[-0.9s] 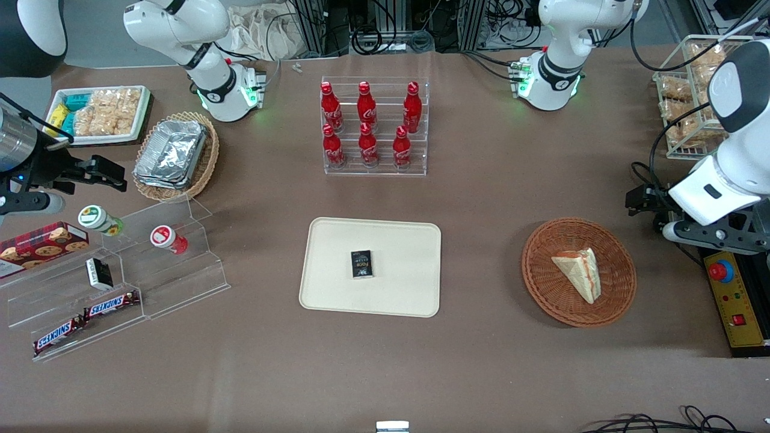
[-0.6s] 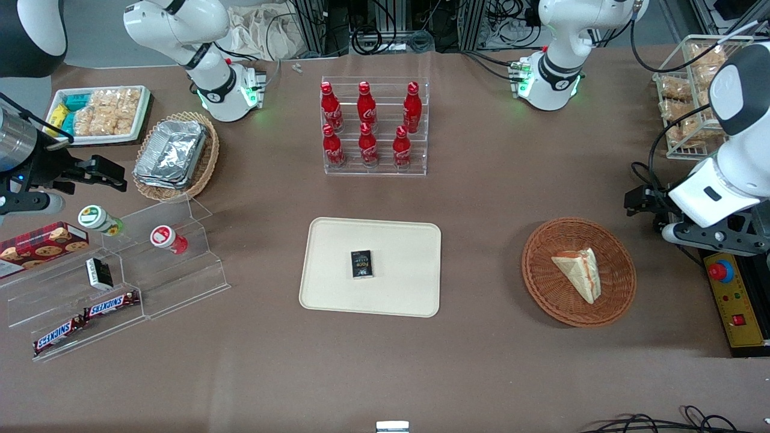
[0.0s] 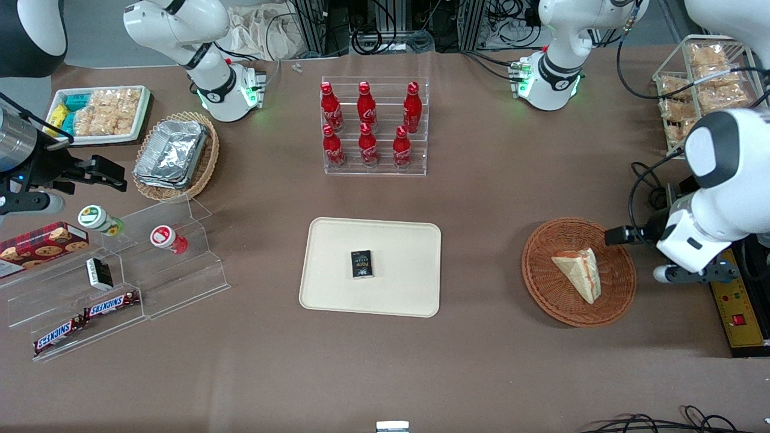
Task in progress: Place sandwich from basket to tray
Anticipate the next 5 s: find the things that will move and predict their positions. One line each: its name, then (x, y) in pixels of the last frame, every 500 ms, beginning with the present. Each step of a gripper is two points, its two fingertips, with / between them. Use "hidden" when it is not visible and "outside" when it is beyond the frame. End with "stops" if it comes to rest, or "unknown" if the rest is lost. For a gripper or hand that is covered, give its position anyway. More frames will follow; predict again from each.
wrapped triangular sandwich: (580, 272) (580, 272) (580, 272) (580, 272) (578, 276) (581, 271) (482, 271) (457, 274) (432, 277) (415, 279) (415, 279)
gripper: (608, 249)/(648, 246) (593, 276)/(619, 257) (578, 275)/(603, 255) (569, 277)/(591, 260) (572, 274)/(581, 268) (580, 261)/(587, 257) (470, 254)/(479, 253) (418, 276)/(425, 275) (414, 272)/(420, 272) (406, 271)/(436, 268) (483, 256)/(522, 248)

